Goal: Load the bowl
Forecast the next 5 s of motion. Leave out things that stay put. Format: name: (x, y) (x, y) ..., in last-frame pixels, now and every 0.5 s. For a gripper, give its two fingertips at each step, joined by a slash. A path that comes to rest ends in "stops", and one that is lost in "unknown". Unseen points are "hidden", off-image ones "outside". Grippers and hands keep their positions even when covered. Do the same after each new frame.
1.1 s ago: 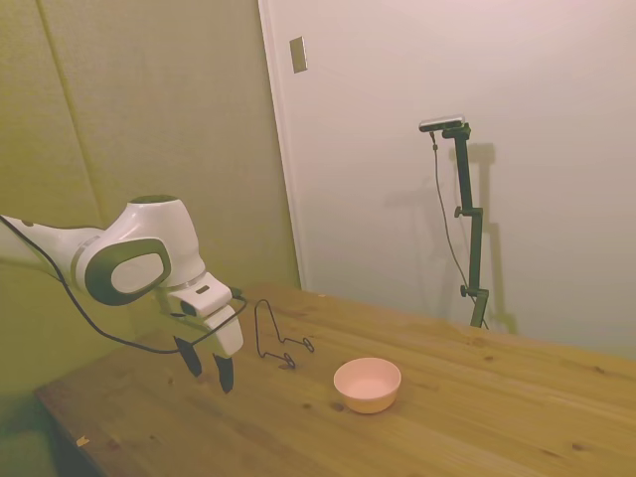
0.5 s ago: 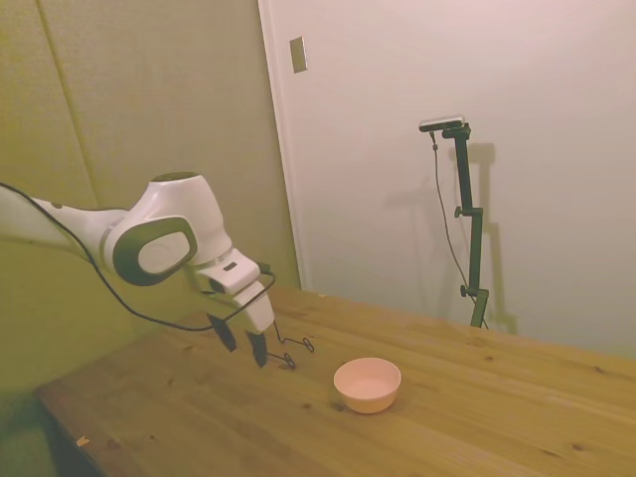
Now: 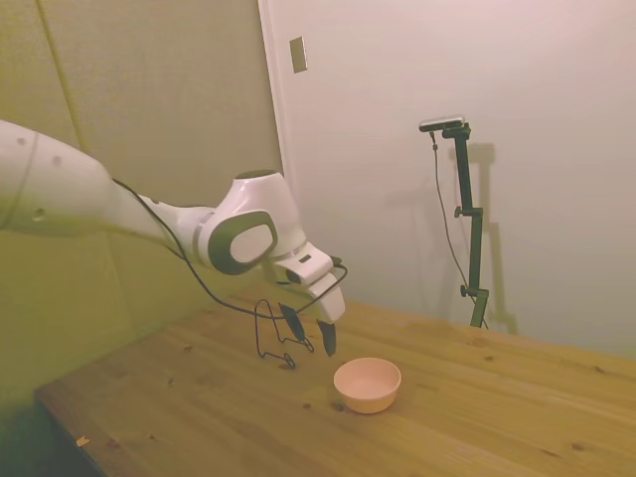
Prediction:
pink bowl: (368, 385) (368, 385) (368, 385) (368, 385) (366, 382) (347, 365) (319, 338) (290, 312) (283, 318) (280, 324) (281, 329)
robot gripper: (301, 341)/(331, 356) (322, 360)/(350, 377) (333, 375)/(357, 390) (336, 377)/(351, 387) (339, 373)/(348, 379) (324, 352)/(329, 357) (296, 324)/(300, 328) (267, 295)/(271, 298) (263, 300)/(268, 303) (262, 306)/(267, 309) (261, 310)/(268, 313)

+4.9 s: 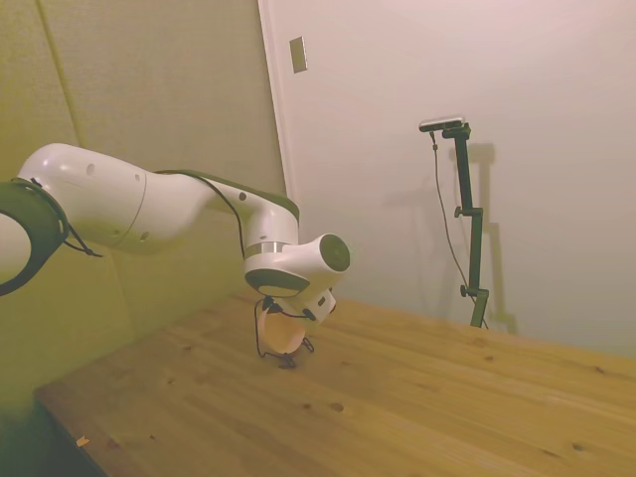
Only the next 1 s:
robot gripper: (262, 310)/(267, 313) (257, 308)/(269, 315) (254, 307)/(277, 322)

